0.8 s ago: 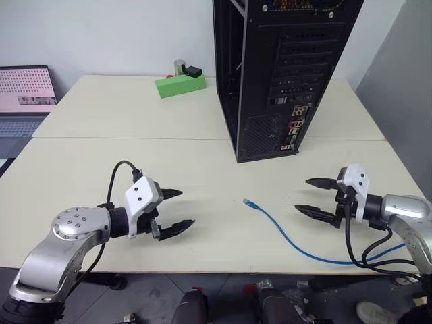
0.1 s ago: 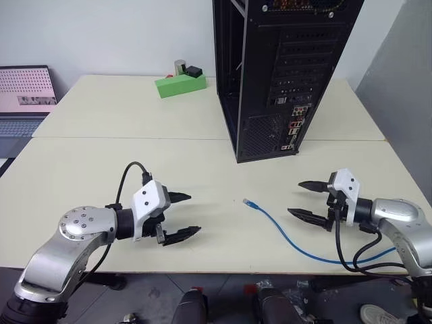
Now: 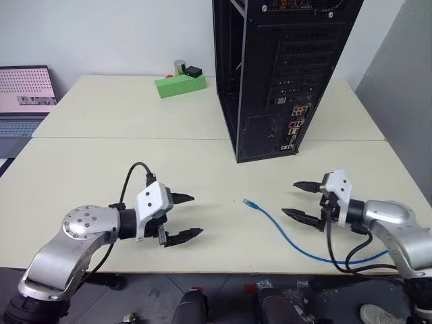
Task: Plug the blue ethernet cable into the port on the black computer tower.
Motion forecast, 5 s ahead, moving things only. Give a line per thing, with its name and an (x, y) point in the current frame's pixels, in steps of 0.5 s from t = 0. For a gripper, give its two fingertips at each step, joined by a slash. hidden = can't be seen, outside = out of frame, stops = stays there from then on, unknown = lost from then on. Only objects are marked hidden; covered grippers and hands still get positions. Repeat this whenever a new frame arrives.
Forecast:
blue ethernet cable: (330, 261) (330, 261) (330, 261) (325, 255) (321, 253) stops
left gripper: (195, 198)/(204, 229) (201, 200)/(208, 233) (205, 200)/(211, 234) (217, 196)/(222, 228) (227, 194)/(231, 224) (231, 198)/(232, 219) (234, 202)/(234, 214) (237, 203)/(235, 210) (240, 201)/(238, 209) (240, 196)/(239, 208) (237, 190)/(237, 207)
right gripper: (293, 184)/(281, 209) (263, 191)/(252, 215) (255, 200)/(250, 210) (245, 202)/(242, 209) (240, 202)/(239, 209) (250, 201)/(249, 213) (261, 200)/(260, 217) (261, 200)/(259, 218) (249, 199)/(245, 216) (244, 200)/(240, 212) (244, 201)/(242, 208)

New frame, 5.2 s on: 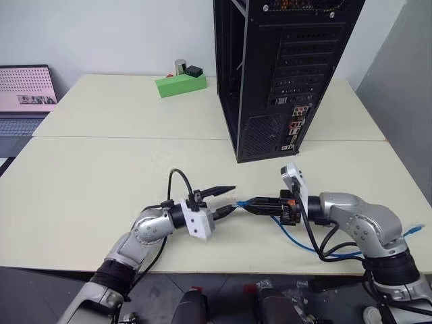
blue ethernet cable: (321, 253) (333, 240) (336, 227) (336, 224) (335, 222) (333, 219) (332, 218) (332, 218) (331, 216) (327, 212) (327, 212)
left gripper: (236, 187)/(237, 207) (231, 164)/(249, 184) (246, 142)/(270, 157) (252, 140)/(278, 155) (252, 141)/(279, 155) (252, 141)/(279, 156) (253, 142)/(278, 157) stops
right gripper: (244, 201)/(242, 207) (277, 164)/(275, 168) (295, 138)/(292, 141) (301, 132)/(297, 135) (301, 130)/(297, 132) (299, 127)/(295, 130) (298, 127)/(294, 130) (297, 127)/(293, 130) (296, 126)/(292, 128) stops

